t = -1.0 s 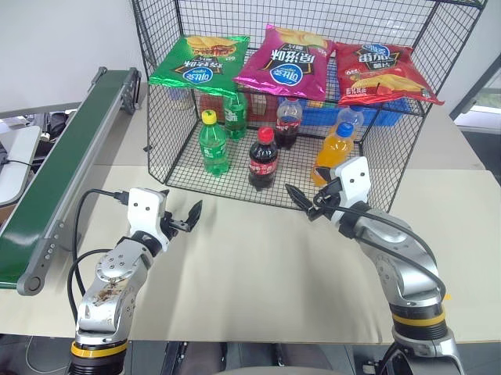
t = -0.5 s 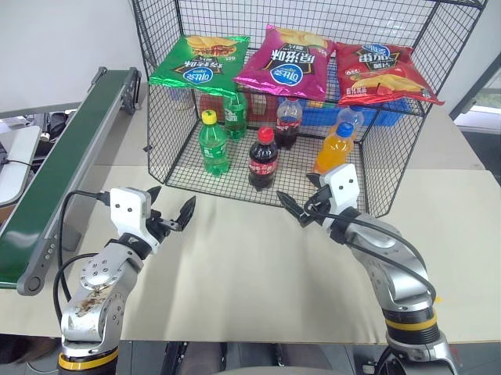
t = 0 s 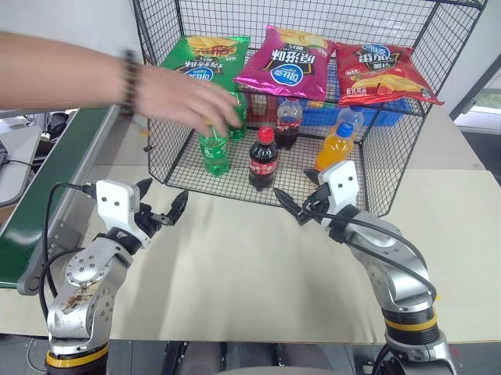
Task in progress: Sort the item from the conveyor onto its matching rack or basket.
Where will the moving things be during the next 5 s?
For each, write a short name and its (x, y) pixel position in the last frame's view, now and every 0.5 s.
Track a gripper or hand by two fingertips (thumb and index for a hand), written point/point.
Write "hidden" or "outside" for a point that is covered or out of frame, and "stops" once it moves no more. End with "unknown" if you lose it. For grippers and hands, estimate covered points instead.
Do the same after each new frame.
cola bottle with red cap: (263, 159) (238, 137) (63, 54) (91, 62) (74, 81) (58, 106) (37, 139) (16, 173) (62, 184) (150, 173) (237, 162)
left gripper: (152, 178)/(188, 190) (153, 177)/(189, 189) (136, 188)/(173, 197) (132, 184)/(171, 193) (68, 185)/(112, 187) (0, 185)/(46, 180) (0, 182)/(33, 181) (0, 180)/(20, 182) (52, 177)/(74, 179) (139, 166)/(165, 174) (225, 155)/(255, 169)
right gripper: (273, 187)/(304, 170) (272, 184)/(303, 167) (268, 186)/(297, 166) (265, 185)/(293, 166) (236, 179)/(258, 149) (194, 166)/(208, 123) (180, 152)/(195, 106) (165, 138)/(181, 89) (189, 149)/(208, 106) (229, 168)/(253, 134) (268, 186)/(297, 162)
human hand: (211, 135)/(238, 125) (227, 133)/(239, 120) (47, 31)/(56, 26) (69, 36)/(79, 38) (9, 25)/(40, 20) outside outside outside outside outside outside

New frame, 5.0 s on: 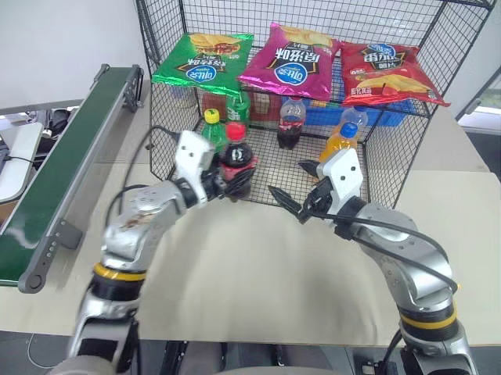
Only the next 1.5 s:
cola bottle with red cap: (237, 162) (275, 144) (273, 150) (267, 152)
left gripper: (225, 155)/(255, 169) (265, 139)/(291, 145) (261, 148)/(287, 155) (208, 146)/(233, 172)
right gripper: (268, 186)/(297, 162) (280, 176)/(317, 159) (287, 171)/(323, 155) (289, 179)/(320, 157)

